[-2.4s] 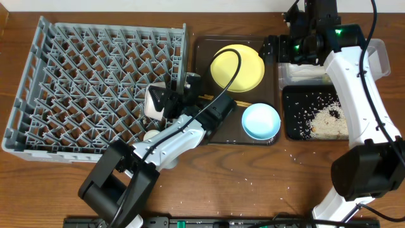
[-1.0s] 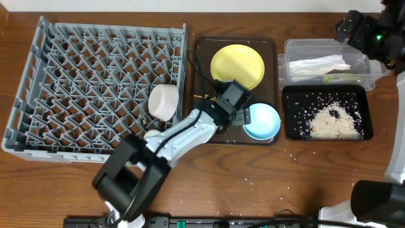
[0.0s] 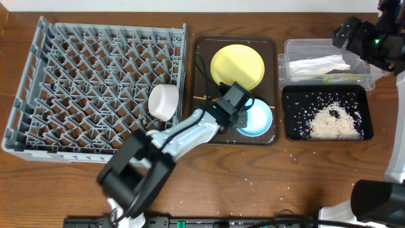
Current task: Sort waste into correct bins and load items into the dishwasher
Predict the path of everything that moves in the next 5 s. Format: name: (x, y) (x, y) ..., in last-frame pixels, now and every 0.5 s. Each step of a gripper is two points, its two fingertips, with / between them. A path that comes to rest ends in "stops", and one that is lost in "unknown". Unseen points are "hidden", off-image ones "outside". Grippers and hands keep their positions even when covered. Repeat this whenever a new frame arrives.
light blue bowl: (254, 118) (214, 81) (157, 46) (144, 40) (149, 46) (154, 51) (160, 60) (165, 67) stops
robot's left gripper: (236, 116)/(237, 116) (184, 73)/(185, 73) (126, 39)/(127, 39) (133, 45)/(133, 45) (136, 50)/(137, 50) (146, 54)/(156, 53) (150, 55)/(167, 54) (164, 42)/(188, 45) (189, 49)/(215, 47) (205, 82)/(221, 76) (207, 80)/(222, 72)

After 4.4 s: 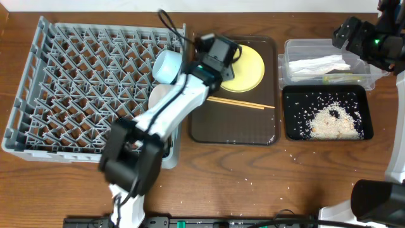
yellow plate: (237, 68) (237, 68) (238, 66) (243, 70) (248, 75) (244, 77) (244, 77) (245, 77) (247, 77) (249, 62) (209, 54)
wooden chopstick: (228, 103) (228, 103) (228, 103) (228, 103) (228, 103) (228, 103) (228, 103) (229, 103) (229, 107) (228, 112) (227, 113)
robot's left gripper: (206, 75)/(223, 68) (207, 81)/(221, 73) (210, 73)/(215, 70) (211, 74)/(212, 73) (219, 81)/(220, 81) (213, 87)/(224, 82) (215, 86)/(224, 82) (218, 87)/(224, 84) (220, 86)/(221, 85) (223, 72)/(224, 71) (189, 50)/(189, 49)

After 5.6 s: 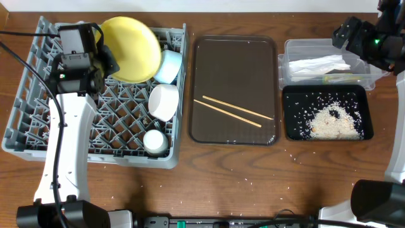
yellow plate: (128, 49) (121, 62) (121, 70) (128, 74) stops
wooden chopstick: (227, 113) (227, 113) (227, 113) (227, 113) (227, 113) (227, 113) (228, 113) (228, 117) (226, 124) (221, 121) (214, 117)
robot's left gripper: (97, 61)/(98, 61) (80, 66)/(81, 66) (93, 68)/(94, 68) (89, 67)/(110, 61) (110, 58)/(138, 53) (190, 83)/(215, 84) (219, 101)/(234, 96) (222, 106)/(233, 97) (221, 103)/(228, 97) (224, 100)/(225, 100) (227, 96)/(228, 96)

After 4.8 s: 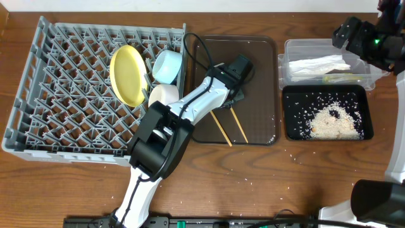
wooden chopstick: (232, 110) (229, 106) (175, 100) (144, 100) (141, 103) (142, 104) (142, 104) (142, 104) (142, 104) hidden hidden
wooden chopstick: (214, 117) (214, 117) (214, 117) (214, 117) (214, 117) (214, 117) (214, 116) (213, 113) (213, 110) (178, 88) (155, 98)
robot's left gripper: (226, 98)/(227, 97) (227, 92)/(228, 92) (173, 78)/(174, 78) (127, 74)/(137, 74) (134, 79)/(150, 79) (204, 97)/(217, 94) (208, 113)/(219, 109) (210, 121)/(219, 117) (213, 111)/(214, 111) (164, 80)/(165, 80) (122, 84)/(136, 84)

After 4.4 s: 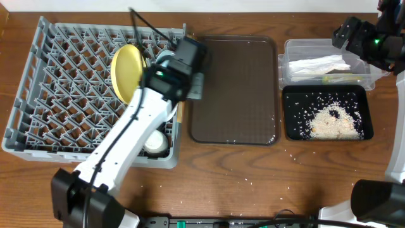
wooden chopstick: (182, 85) (159, 96) (141, 104) stops
robot's left gripper: (179, 82)/(181, 82) (127, 83)/(134, 83) (120, 86)/(138, 87) (115, 81)/(148, 79) (114, 83)/(149, 81) (87, 94)/(122, 86) (97, 128)/(127, 121) (102, 134)/(132, 128) stops
robot's right gripper: (333, 33)/(364, 49) (333, 33)/(364, 49) (333, 33)/(364, 49) (333, 33)/(364, 49) (333, 33)/(364, 49) (333, 34)/(364, 49) (333, 34)/(364, 49) (333, 34)/(364, 49) (333, 34)/(364, 49) (333, 34)/(364, 49) (336, 31)/(371, 44)

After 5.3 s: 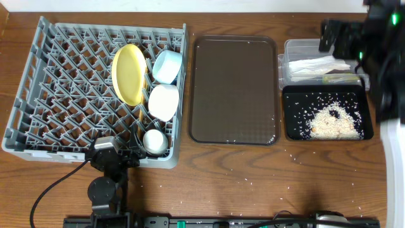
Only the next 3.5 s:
robot's right gripper: (324, 23)/(366, 25) (311, 99)/(350, 98) (297, 126)/(333, 122) (293, 129)/(329, 126) stops

